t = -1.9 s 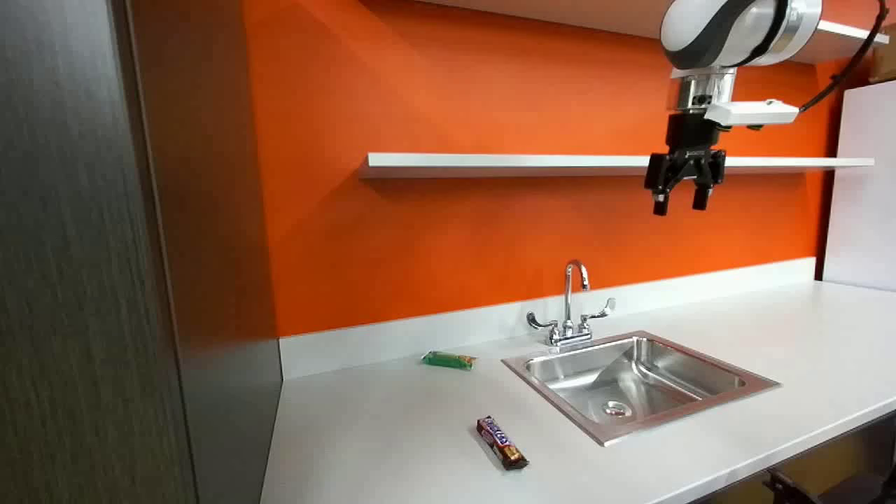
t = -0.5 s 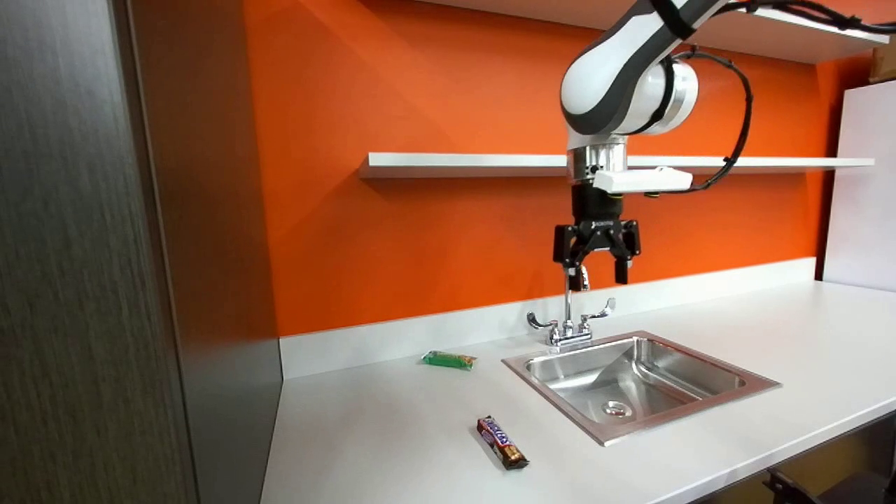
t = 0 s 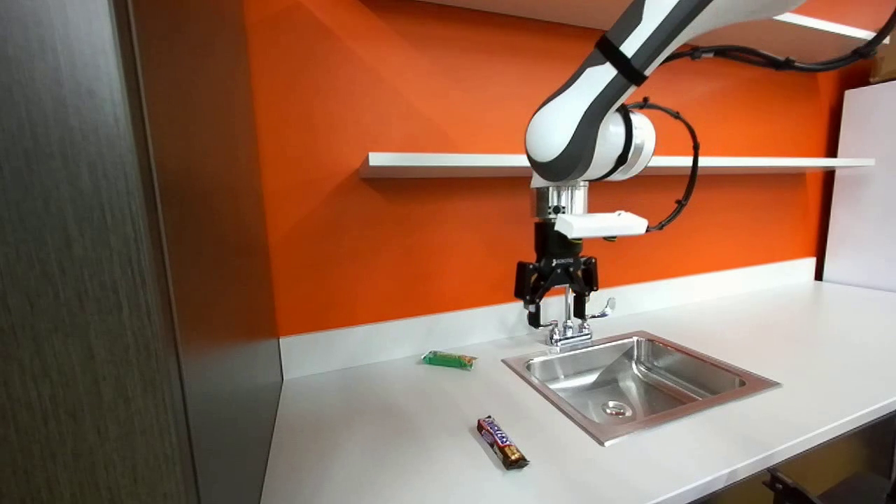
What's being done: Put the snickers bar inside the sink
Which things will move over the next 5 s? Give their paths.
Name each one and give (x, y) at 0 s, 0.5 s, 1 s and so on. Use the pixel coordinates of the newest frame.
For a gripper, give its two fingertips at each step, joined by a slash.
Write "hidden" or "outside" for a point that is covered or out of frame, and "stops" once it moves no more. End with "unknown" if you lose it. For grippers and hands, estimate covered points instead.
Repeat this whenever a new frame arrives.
gripper: (576, 318)/(537, 326) (552, 347)/(514, 358) (543, 375)/(504, 389) (534, 404)/(493, 421) (527, 414)/(485, 430) (525, 420)/(482, 435) (525, 425)/(481, 440) (526, 426)/(483, 440) (527, 425)/(483, 440) (518, 436)/(495, 444) (510, 438)/(502, 440)

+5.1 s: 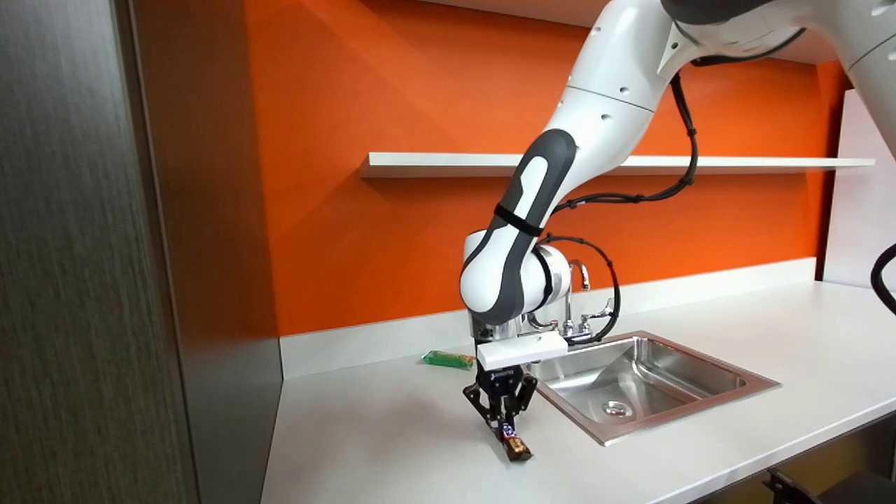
Snickers bar: (510, 437) (512, 386) (539, 348) (571, 339) (585, 354) (592, 375) (600, 394) (606, 402) (612, 409) (614, 413) (616, 417)
gripper: (509, 435)/(501, 437) (512, 387)/(505, 389) (539, 344)/(531, 345) (575, 334)/(568, 335) (585, 353)/(578, 354) (591, 376)/(585, 376) (604, 393)/(597, 394) (612, 406)/(605, 406) (615, 413)/(608, 413) (622, 411)/(601, 412) (626, 389)/(588, 390)

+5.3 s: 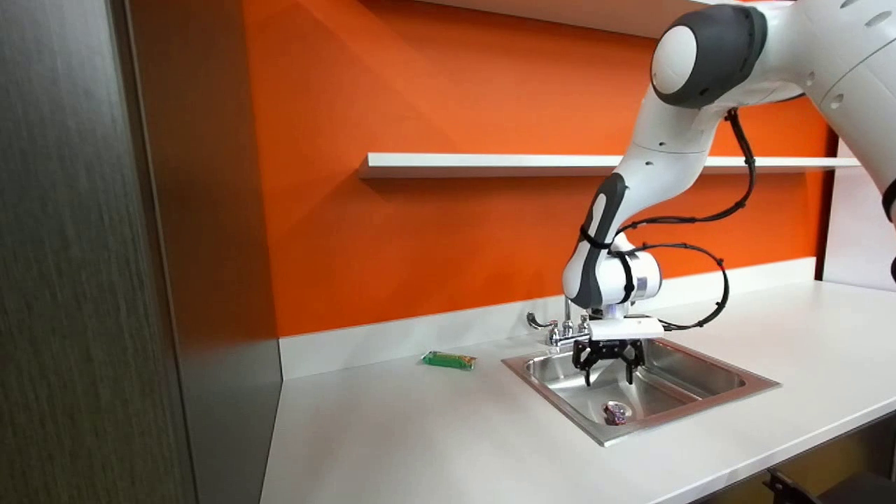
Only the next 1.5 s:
gripper: (628, 382)/(590, 385) (638, 378)/(601, 386) (650, 363)/(615, 376) (665, 343)/(630, 358)

